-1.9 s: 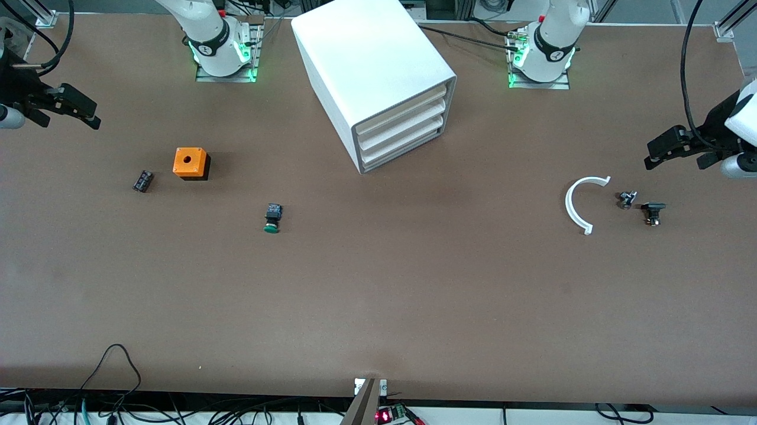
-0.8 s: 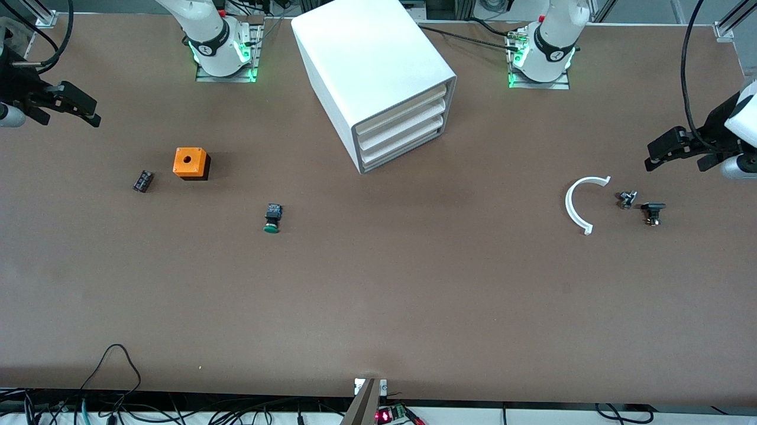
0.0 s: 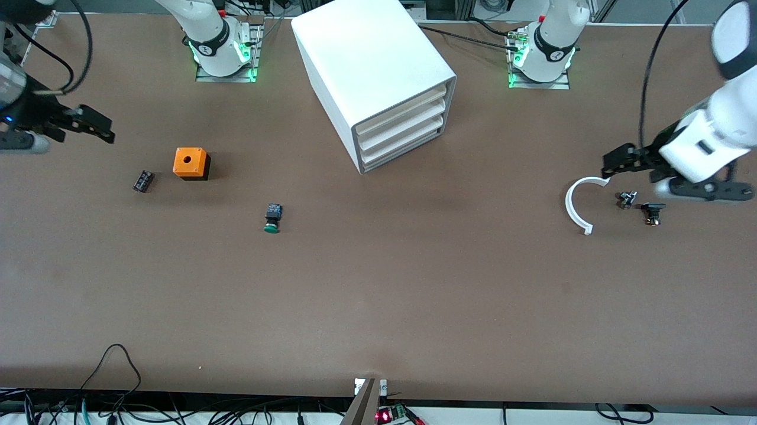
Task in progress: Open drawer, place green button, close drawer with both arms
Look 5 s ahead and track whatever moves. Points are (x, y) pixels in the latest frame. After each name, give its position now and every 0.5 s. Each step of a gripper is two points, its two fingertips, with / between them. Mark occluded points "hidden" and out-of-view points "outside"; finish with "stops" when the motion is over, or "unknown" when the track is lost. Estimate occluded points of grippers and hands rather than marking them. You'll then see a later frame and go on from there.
white drawer: (381, 117) (381, 117) (381, 117) (381, 117) (381, 117) (381, 117) (407, 149) (418, 166) stops
robot's left gripper: (606, 174)/(650, 178) (528, 180)/(565, 188) (460, 168)/(483, 175) (425, 142)/(437, 152) (408, 135)/(418, 143) (401, 131)/(405, 134) (425, 167)/(427, 168) (439, 192)/(445, 196) (490, 225)/(510, 237) (540, 231)/(566, 246) (614, 203)/(652, 228)
robot's right gripper: (65, 137)/(110, 139) (84, 156)/(129, 156) (130, 179)/(172, 175) (163, 200)/(203, 194) (207, 215)/(242, 210) (241, 216)/(273, 216) (246, 214)/(276, 217) (251, 216)/(280, 218) (257, 214)/(286, 216) (262, 212)/(282, 213) (269, 214)/(282, 215)

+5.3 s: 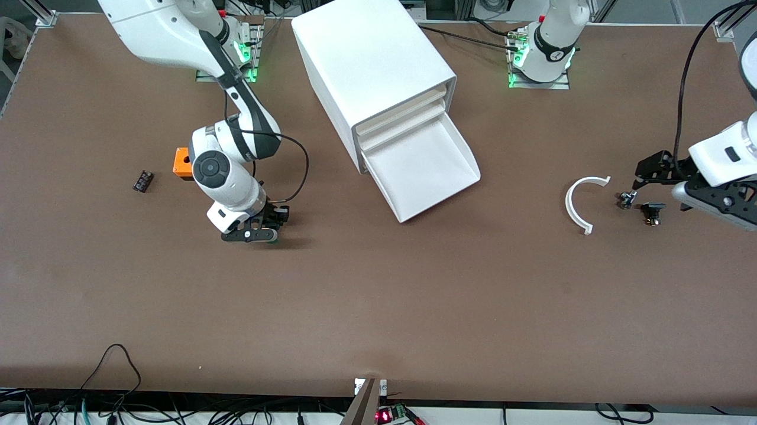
green push button: (272, 222) (268, 242) (314, 225) (378, 190) (409, 162) (413, 161) (417, 159) (420, 158) (420, 158) hidden (420, 158)
robot's left gripper: (635, 187)/(679, 206) (641, 173)/(688, 181) (638, 173)/(686, 177) (638, 173)/(686, 177) (638, 173)/(686, 177) (638, 173)/(686, 177) (638, 173)/(685, 178) (638, 173)/(685, 178) (638, 173)/(685, 178) (635, 177)/(682, 181) (550, 210)/(589, 210)
robot's right gripper: (266, 223)/(279, 223) (255, 238)/(271, 234) (297, 235)/(311, 223) (367, 200)/(372, 185) (401, 176)/(399, 162) (406, 180)/(401, 167) (413, 175)/(408, 163) (415, 170)/(410, 158) (417, 174)/(412, 152) (410, 190)/(419, 161) (333, 235)/(363, 209)

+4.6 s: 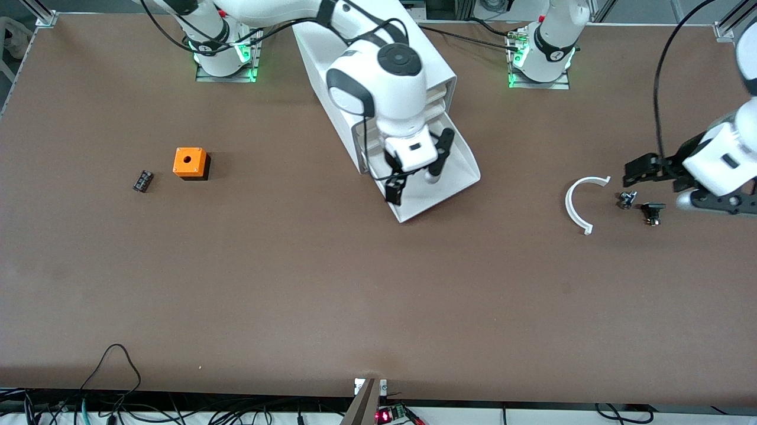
white drawer: (419, 166) (419, 166) (419, 166) (418, 166) (405, 148) (389, 124) (382, 117) stops
robot's left gripper: (623, 184)/(669, 188) (522, 218)/(559, 216) (462, 221)/(493, 216) (431, 210)/(460, 203) (422, 199)/(451, 194) (406, 168)/(435, 166) (399, 158)/(428, 157) (431, 191)/(462, 185) (502, 199)/(540, 194) (576, 172)/(622, 174) (602, 157)/(651, 157)
robot's right gripper: (394, 205)/(408, 177) (301, 242)/(335, 219) (209, 230)/(255, 225) (128, 217)/(175, 225) (56, 173)/(102, 187) (37, 146)/(86, 154) (45, 129)/(92, 133) (45, 134)/(90, 138) (52, 138)/(97, 140) stops

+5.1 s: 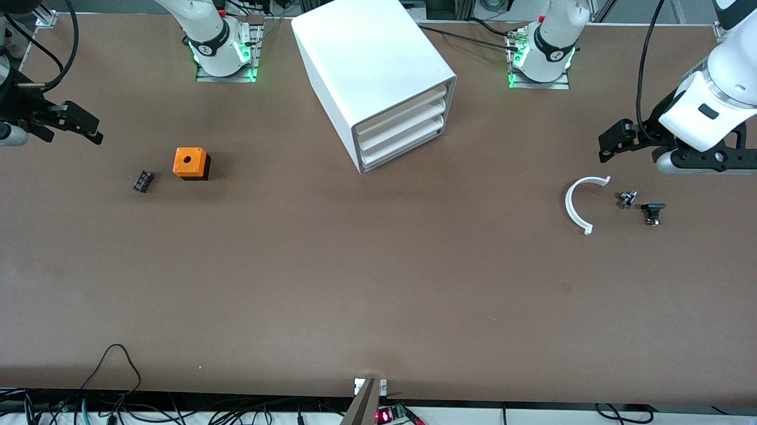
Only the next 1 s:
robot's left gripper: (602, 158)/(651, 159) (617, 164)/(666, 165) (629, 162)/(679, 163)

